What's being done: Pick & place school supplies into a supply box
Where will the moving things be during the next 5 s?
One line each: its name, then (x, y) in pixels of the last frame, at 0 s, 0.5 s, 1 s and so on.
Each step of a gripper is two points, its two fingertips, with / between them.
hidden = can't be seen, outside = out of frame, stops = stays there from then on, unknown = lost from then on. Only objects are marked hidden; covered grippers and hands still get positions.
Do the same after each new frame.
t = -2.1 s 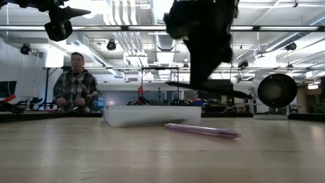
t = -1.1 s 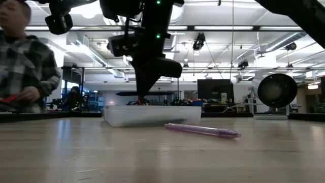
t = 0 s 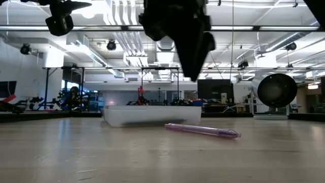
translucent purple pen: (203, 131) (203, 131) (203, 131) (204, 130) (200, 128) (186, 117) (168, 101) (149, 92) hidden hidden hidden
robot's left gripper: (91, 5)/outside (93, 12)/outside (93, 12)/(92, 0) (93, 12)/(92, 1) (93, 12)/(92, 1) (93, 12)/(92, 1) (94, 10)/outside (93, 6)/outside stops
robot's right gripper: (188, 76)/(193, 80) (192, 81)/(203, 84) (194, 118)/(208, 117) (204, 143)/(212, 141) (204, 139)/(205, 139) (195, 78)/(195, 78) (162, 76)/(162, 75) (158, 93)/(157, 92) (154, 94)/(151, 90) (168, 63)/(167, 61) (211, 35)/(214, 38)

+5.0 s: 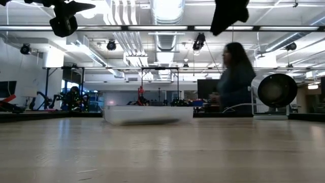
robot's left gripper: (95, 6)/outside (95, 6)/outside (95, 7)/outside outside outside (96, 13)/(92, 4) (87, 23)/(82, 14) (92, 24)/(90, 16) (110, 48)/(114, 42) (112, 73)/(117, 69) (111, 90)/(115, 88)
robot's right gripper: (211, 35)/(214, 38) outside (219, 6)/(217, 14) (235, 8)/(233, 15) (240, 17)/(237, 24) (239, 19)/(237, 26) (237, 21)/(235, 27) (228, 3)/(227, 10) (204, 22)/(206, 26) (200, 14)/(202, 19) (191, 51)/(194, 53)

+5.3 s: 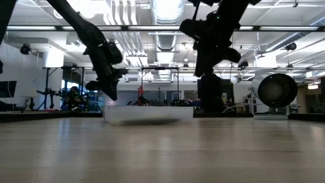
black pen: (150, 121) (152, 121) (155, 122) (157, 122) (162, 122) (164, 121) hidden hidden hidden hidden hidden
translucent plastic supply box: (148, 115) (150, 115) (152, 115) (154, 114) (154, 104) (151, 114) (150, 114) (149, 114) (150, 112) (154, 102) (159, 99)
robot's left gripper: (114, 99)/(115, 99) (112, 110)/(112, 110) (112, 114)/(112, 114) (120, 107)/(120, 107) (128, 88)/(128, 88) (137, 69)/(137, 69) (131, 78)/(131, 78) (110, 108)/(110, 108) (115, 118)/(115, 118) (128, 92)/(128, 92) (143, 83)/(143, 83)
robot's right gripper: (197, 76)/(197, 76) (193, 102)/(193, 102) (182, 119)/(182, 119) (181, 125)/(181, 125) (182, 124)/(182, 124) (181, 122)/(181, 122) (183, 124)/(183, 124) stops

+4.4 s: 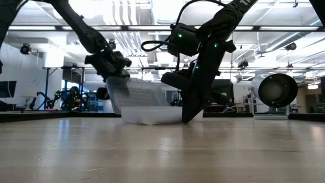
translucent plastic supply box: (153, 103) (159, 96) (161, 110) (161, 110) (161, 110) (162, 110) (159, 110) stops
robot's left gripper: (126, 96)/(126, 96) (139, 85)/(139, 85) (146, 84)/(146, 84) (162, 84)/(162, 84) (165, 102)/(165, 102) (166, 97)/(166, 97) (167, 94)/(167, 94) (168, 77)/(168, 77) (150, 5)/(150, 5) outside (83, 7)/(83, 7)
robot's right gripper: (184, 125)/(184, 125) (183, 124)/(183, 124) (201, 117)/(201, 117) (214, 101)/(214, 101) (200, 105)/(200, 105) (184, 111)/(184, 111) (180, 115)/(180, 115) (190, 84)/(190, 84) (206, 33)/(206, 33) outside (266, 17)/(266, 17)

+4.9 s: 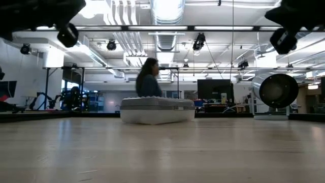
robot's left gripper: (90, 5)/(90, 5) (83, 28)/(83, 28) (90, 45)/(90, 45) (85, 54)/(85, 54) (86, 63)/(86, 63) (85, 81)/(85, 81) (82, 94)/(82, 94) (81, 97)/(81, 97) stops
robot's right gripper: (263, 15)/(263, 15) (268, 19)/(268, 20) (261, 36)/(261, 36) (250, 44)/(250, 44) stops

